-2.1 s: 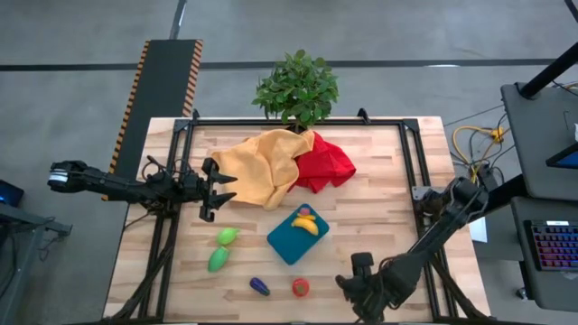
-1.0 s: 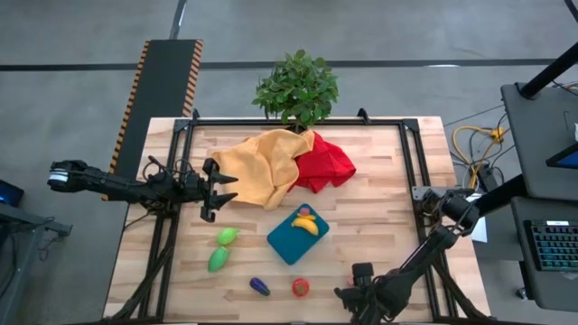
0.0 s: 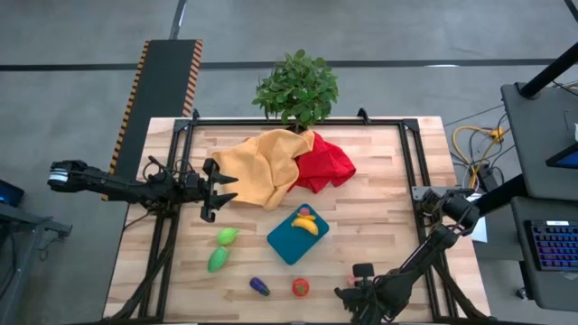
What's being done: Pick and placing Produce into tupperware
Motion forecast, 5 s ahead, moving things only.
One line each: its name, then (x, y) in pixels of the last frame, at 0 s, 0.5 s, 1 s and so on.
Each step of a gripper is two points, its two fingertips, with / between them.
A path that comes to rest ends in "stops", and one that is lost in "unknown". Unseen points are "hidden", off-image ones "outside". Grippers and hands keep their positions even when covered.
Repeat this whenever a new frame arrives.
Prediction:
small pink toy fruit: hidden hidden (339, 280) (319, 235) hidden hidden hidden hidden (310, 217) stops
robot's right gripper: (358, 302)/(357, 295) (360, 302)/(359, 297) (338, 281)/(337, 276) (315, 229)/(316, 225) (307, 224)/(308, 220) (309, 221)/(309, 217) (309, 221)/(309, 216) (309, 222)/(310, 214) (319, 226)/(320, 217) (343, 267)/(342, 258) (352, 291)/(349, 272)

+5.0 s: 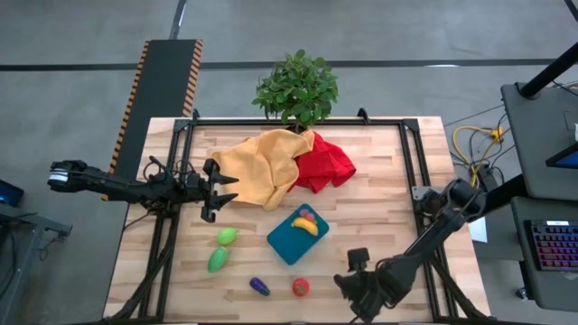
robot's right gripper: (352, 291)/(349, 272) (352, 289)/(349, 271) (353, 285)/(351, 268) (353, 285)/(351, 271) (350, 282)/(349, 274) (342, 279)/(342, 276) (349, 282)/(348, 270) (352, 279)/(351, 267) (346, 272)/(345, 268) (316, 249)/(316, 246) (306, 217)/(306, 215)

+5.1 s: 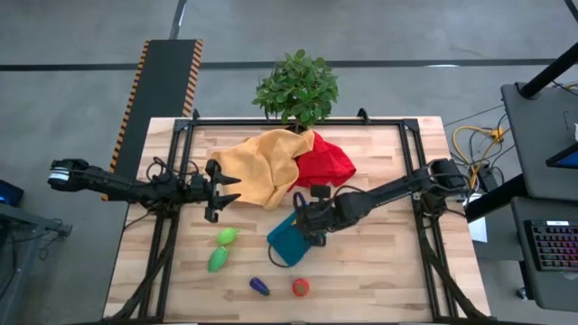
small pink toy fruit: hidden hidden (286, 249) (293, 246) (301, 241) stops
robot's right gripper: (307, 215)/(307, 213) (305, 216)/(306, 208) (309, 235)/(310, 225) (339, 283)/(338, 272) (328, 289)/(326, 264) (327, 297)/(323, 270) (316, 297)/(313, 271) (309, 302)/(305, 277) (301, 299)/(297, 274) (301, 301)/(296, 277) (298, 302)/(294, 280)

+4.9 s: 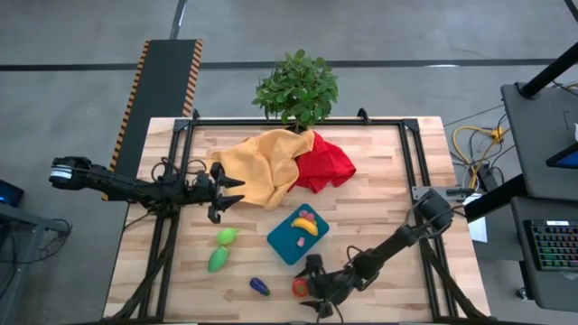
red toy tomato: (301, 287) (301, 289) (302, 289) (304, 279) (304, 236) (305, 219) (305, 218) (303, 219) (299, 222) (295, 227) (291, 233)
robot's left gripper: (244, 183)/(244, 194) (244, 183)/(244, 194) (244, 183)/(244, 194) (244, 183)/(244, 194) (244, 183)/(244, 194) (244, 183)/(244, 194) (244, 183)/(244, 194) (244, 183)/(244, 194) (244, 183)/(244, 194) (244, 183)/(244, 194) (241, 204)/(236, 218)
robot's right gripper: (299, 302)/(295, 278) (297, 300)/(294, 281) (297, 299)/(294, 283) (300, 291)/(296, 274) (295, 241)/(296, 225) (301, 225)/(303, 210) (300, 226)/(302, 212) (298, 226)/(301, 211) (298, 228)/(301, 209) (316, 274)/(309, 253) (324, 291)/(317, 269)

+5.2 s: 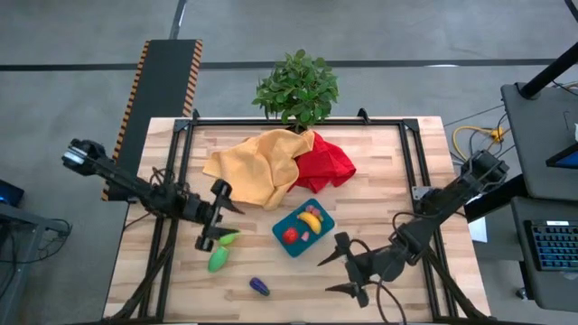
robot's left gripper: (242, 213)/(238, 229) (250, 220)/(247, 236) (249, 214)/(247, 230) (249, 208)/(250, 224) (253, 207)/(254, 221) (263, 213)/(264, 228) (287, 236)/(285, 258) (272, 260)/(266, 285) (268, 275)/(262, 299) stops
robot's right gripper: (325, 289)/(318, 267) (368, 284)/(358, 266) (350, 208)/(350, 206) (358, 204)/(358, 204) (356, 191)/(356, 191) stops

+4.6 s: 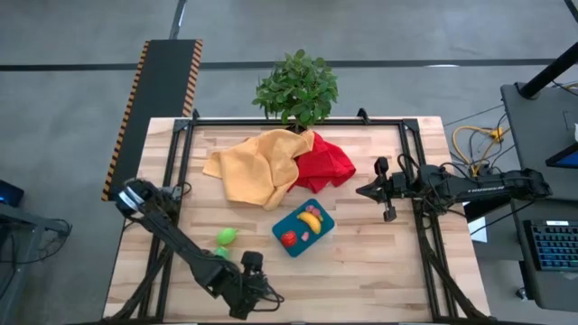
purple toy eggplant: hidden hidden hidden hidden hidden hidden hidden hidden (301, 242) (305, 235) (309, 227)
robot's left gripper: (266, 279)/(260, 302) (264, 277)/(259, 299) (262, 273)/(257, 295) (261, 276)/(257, 293) (260, 279)/(258, 290) (262, 280)/(259, 291) (268, 276)/(265, 286) (288, 261)/(284, 271) (303, 228)/(300, 238) (310, 216)/(307, 226) (309, 217)/(307, 227)

